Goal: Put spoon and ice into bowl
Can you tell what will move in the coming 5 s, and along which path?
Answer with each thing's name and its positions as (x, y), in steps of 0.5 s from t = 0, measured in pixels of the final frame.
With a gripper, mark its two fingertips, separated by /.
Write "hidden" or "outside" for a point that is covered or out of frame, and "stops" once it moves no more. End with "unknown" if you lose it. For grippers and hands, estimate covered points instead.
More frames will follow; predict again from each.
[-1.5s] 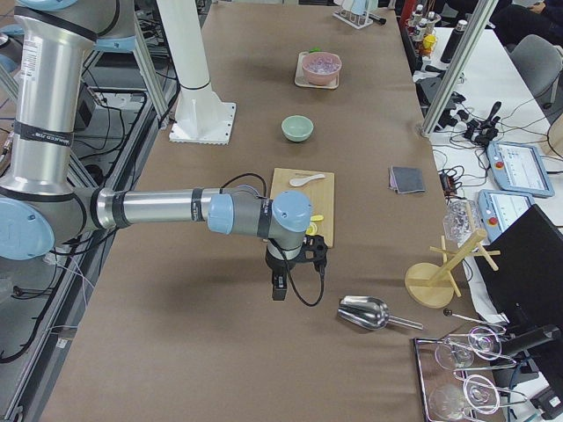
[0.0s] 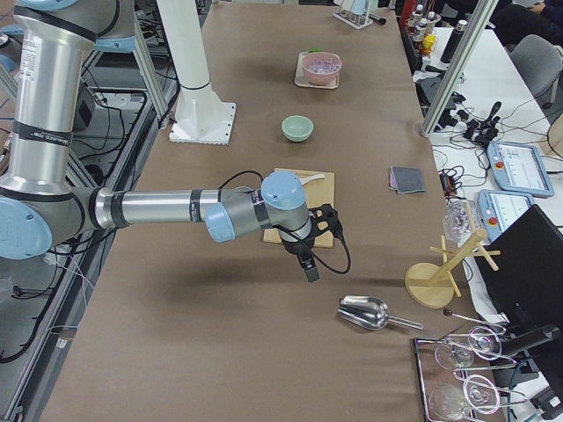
robot's left gripper: outside outside outside (336, 11)/(330, 16) (331, 38)/(325, 44) (323, 57)/(318, 63) (321, 65)/(317, 71) stops
robot's right gripper: (301, 251)/(312, 278) (317, 236)/(332, 261) (323, 220)/(338, 244) (325, 184)/(335, 206) (322, 165)/(328, 185) (320, 159)/(323, 178) stops

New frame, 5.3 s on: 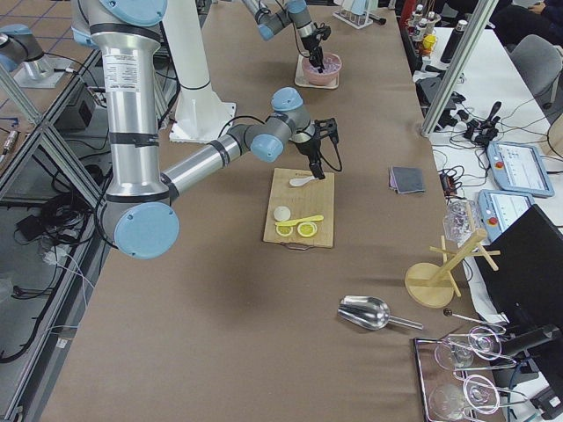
robot's left gripper: (322, 69)/(320, 72) (322, 67)/(321, 69) (322, 64)/(321, 66) (317, 81)/(316, 82) (301, 104)/(300, 105) (298, 110)/(297, 111) (298, 113)/(297, 114) (297, 112)/(295, 115) (302, 91)/(298, 95) (321, 50)/(317, 58) (335, 1)/(328, 10)
robot's right gripper: (320, 158)/(323, 178) (320, 158)/(323, 178) (320, 158)/(323, 178) (319, 158)/(322, 178) (318, 158)/(321, 177) (317, 158)/(320, 177) (317, 158)/(320, 177) (317, 157)/(320, 175) (317, 153)/(320, 171) (315, 149)/(319, 168) (314, 148)/(318, 166)

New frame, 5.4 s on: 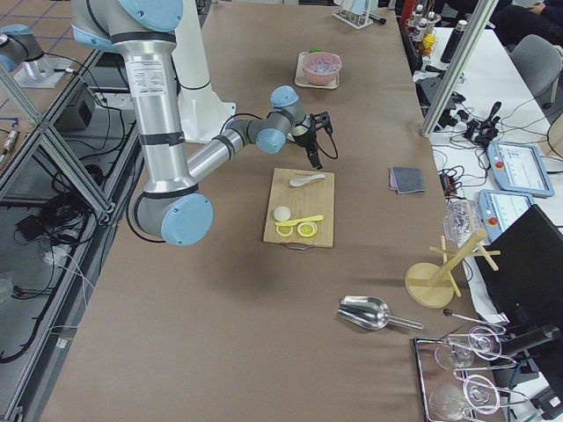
white spoon: (305, 180) (305, 180) (305, 180) (305, 180) (305, 180) (305, 180) (305, 171) (304, 161) (304, 145) (304, 130) (305, 130)
robot's right gripper: (316, 151)/(320, 167) (313, 157)/(323, 171) (313, 164)/(322, 177) (314, 170)/(321, 182) (313, 172)/(318, 182) (313, 174)/(317, 182) (315, 173)/(316, 176) (313, 154)/(313, 157) (306, 135)/(304, 138) (307, 127)/(305, 129) (311, 129)/(309, 131)

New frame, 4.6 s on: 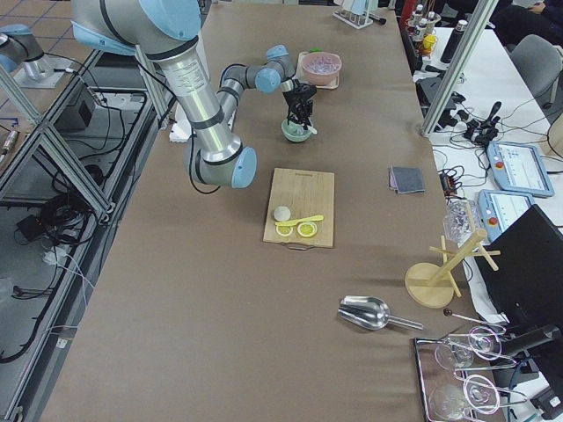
robot's right gripper: (308, 127)/(306, 129) (311, 129)/(309, 132) (317, 123)/(308, 131) (324, 113)/(316, 126) (334, 132)/(333, 147) (338, 170)/(346, 189) (323, 216)/(334, 241) (304, 254)/(313, 281) (304, 263)/(315, 290) (303, 264)/(315, 291) (303, 256)/(312, 284)

